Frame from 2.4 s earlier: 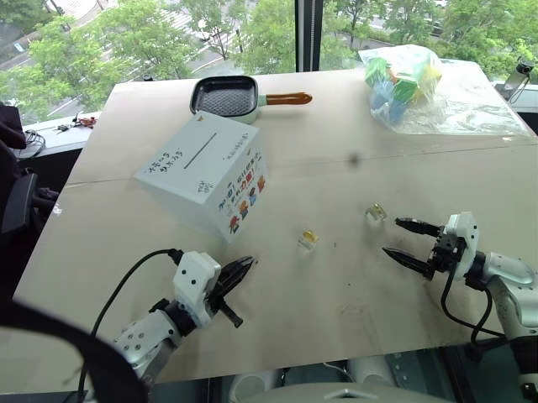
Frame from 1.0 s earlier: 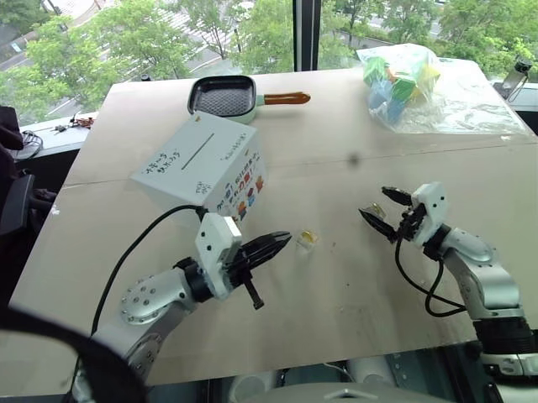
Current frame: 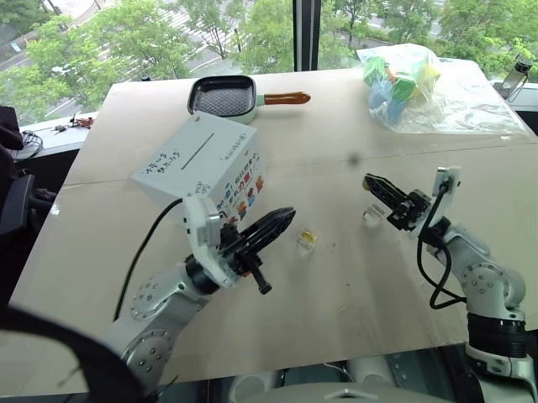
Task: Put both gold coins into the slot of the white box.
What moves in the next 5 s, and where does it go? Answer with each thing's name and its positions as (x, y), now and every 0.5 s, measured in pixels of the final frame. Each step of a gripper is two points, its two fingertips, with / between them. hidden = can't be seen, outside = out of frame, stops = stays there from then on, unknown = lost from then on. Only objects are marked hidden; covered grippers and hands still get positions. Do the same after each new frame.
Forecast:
gold coin: (368, 185) (332, 143) (317, 120) (303, 98) (299, 99) (296, 100) (221, 89) (195, 134) (193, 148) hidden hidden
left gripper: (295, 211)/(293, 208) (300, 154)/(297, 153) (289, 120)/(285, 121) (280, 88)/(276, 91) (287, 91)/(282, 93) (290, 93)/(287, 94) (215, 81)/(211, 83) (199, 127)/(196, 125) (196, 145)/(193, 142) (195, 147)/(192, 144) (193, 148)/(190, 146)
right gripper: (364, 177)/(367, 174) (329, 132)/(332, 128) (314, 106)/(318, 102) (299, 82)/(304, 77) (296, 83)/(301, 77) (294, 84)/(299, 77) (349, 132)/(357, 116) (334, 168)/(337, 137) (327, 172)/(329, 139) stops

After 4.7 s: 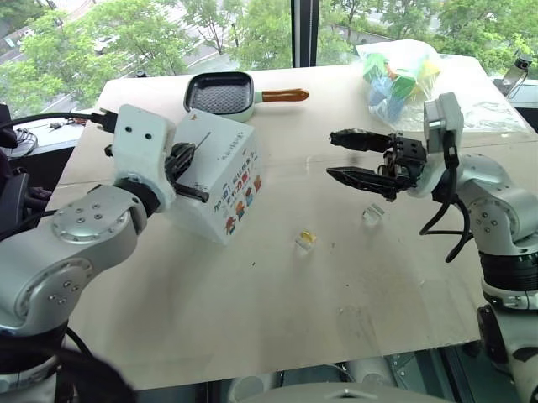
gold coin: (308, 237) (308, 237) (308, 237) (308, 237) (307, 236) (303, 225) (297, 189) (295, 140) (289, 115) (285, 120) (280, 114)
left gripper: (195, 147)/(192, 144) (192, 149)/(189, 146) (220, 147)/(184, 134) (264, 260)/(239, 236) (260, 266)/(236, 245) (262, 256)/(238, 235) (264, 210)/(243, 196) (271, 146)/(260, 144) (281, 109)/(275, 114) (286, 112)/(281, 115) (275, 104)/(271, 106)
right gripper: (326, 170)/(330, 137) (327, 169)/(333, 137) (326, 175)/(335, 143) (304, 223)/(312, 196) (295, 236)/(303, 217) (296, 225)/(299, 215) (293, 185)/(294, 180) (293, 132)/(295, 128) (289, 103)/(293, 100) (283, 107)/(287, 104) (291, 107)/(296, 102)

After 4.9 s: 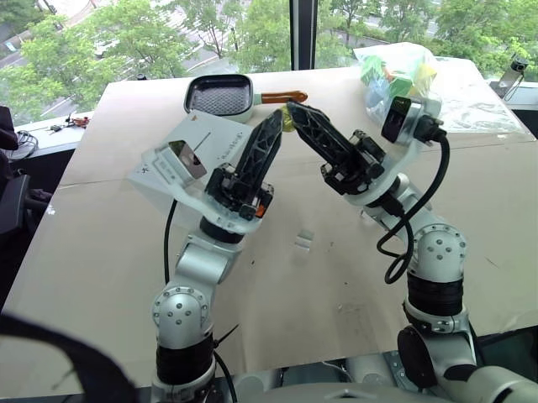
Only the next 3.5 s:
gold coin: (287, 118) (255, 94) (192, 126) (181, 147) (181, 153) (184, 151) (182, 152) hidden
left gripper: (282, 110)/(278, 112) (248, 82)/(244, 85) (192, 120)/(188, 118) (183, 141)/(181, 139) (183, 147)/(181, 145) (185, 145)/(183, 143) (186, 144)/(179, 141) (192, 137)/(168, 130)
right gripper: (287, 105)/(291, 102) (309, 116)/(317, 103) (308, 172)/(317, 136) (297, 175)/(308, 137) (296, 177)/(308, 139) (296, 179)/(309, 142) stops

